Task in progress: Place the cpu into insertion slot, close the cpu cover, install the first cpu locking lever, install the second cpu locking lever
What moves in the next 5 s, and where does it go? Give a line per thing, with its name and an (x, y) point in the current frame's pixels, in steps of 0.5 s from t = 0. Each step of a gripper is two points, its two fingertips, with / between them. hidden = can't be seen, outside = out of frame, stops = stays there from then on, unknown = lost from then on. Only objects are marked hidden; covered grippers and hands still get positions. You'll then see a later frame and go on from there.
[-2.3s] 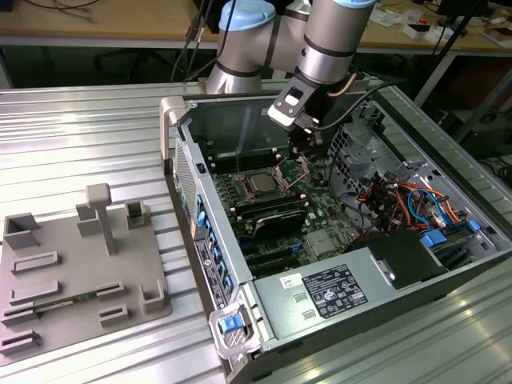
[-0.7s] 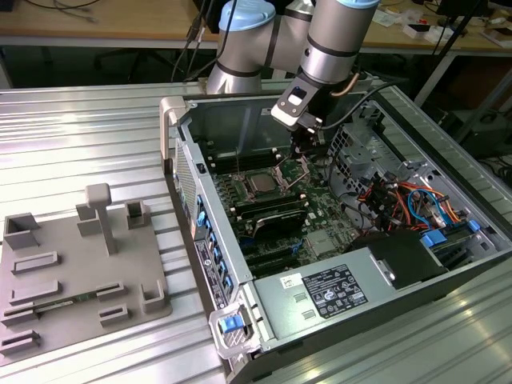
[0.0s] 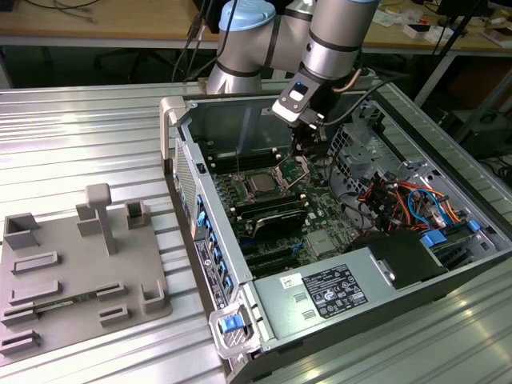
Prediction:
gripper: (298, 150)/(298, 150) (299, 150)/(299, 150) (304, 149)/(304, 149) (313, 148)/(313, 148) (313, 148)/(313, 148) (313, 149)/(313, 148) (313, 150)/(313, 149) (313, 151)/(313, 151) (315, 152)/(315, 152) (316, 154)/(316, 154) (315, 157)/(315, 157)

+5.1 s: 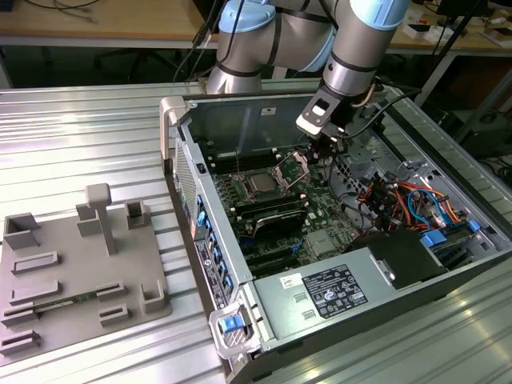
gripper: (314, 158)/(314, 158) (312, 158)/(312, 158) (312, 159)/(312, 158) (312, 159)/(312, 158) (310, 159)/(310, 159) (307, 160)/(307, 159) (306, 160)/(306, 160) (304, 160)/(304, 160) (302, 161)/(302, 161) stops

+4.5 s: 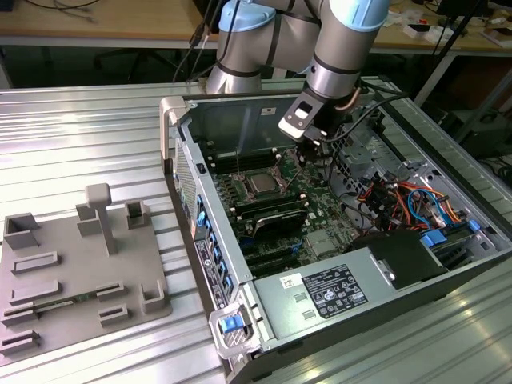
metal CPU socket cover: (288, 169) (287, 168) (286, 168) (285, 168) (285, 168) (284, 167) (281, 169) (274, 173) (268, 178) (262, 182) (262, 182)
gripper: (301, 161)/(301, 161) (299, 161)/(299, 161) (299, 162)/(298, 161) (297, 162)/(297, 162) (296, 162)/(296, 162) (295, 162)/(295, 162) (294, 163)/(294, 163) stops

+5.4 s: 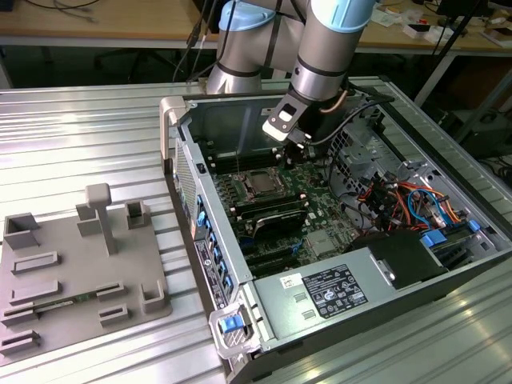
gripper: (289, 164)/(289, 163) (287, 164)/(287, 164) (286, 164)/(286, 164) (284, 165)/(284, 164) (282, 166)/(282, 165) (278, 167)/(278, 167) (276, 168)/(276, 168) (273, 169)/(272, 169) stops

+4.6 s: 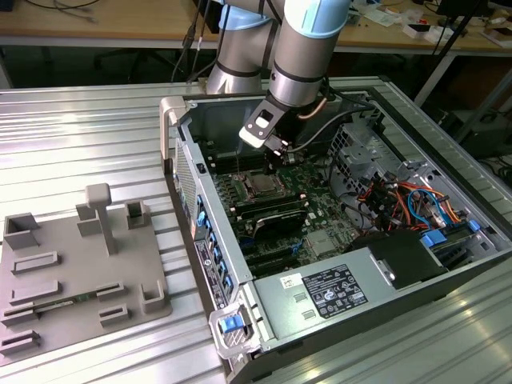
gripper: (272, 169)/(272, 169) (271, 169)/(271, 169) (268, 170)/(268, 170) (263, 173)/(263, 173) (260, 174)/(260, 174) (257, 176)/(256, 176) stops

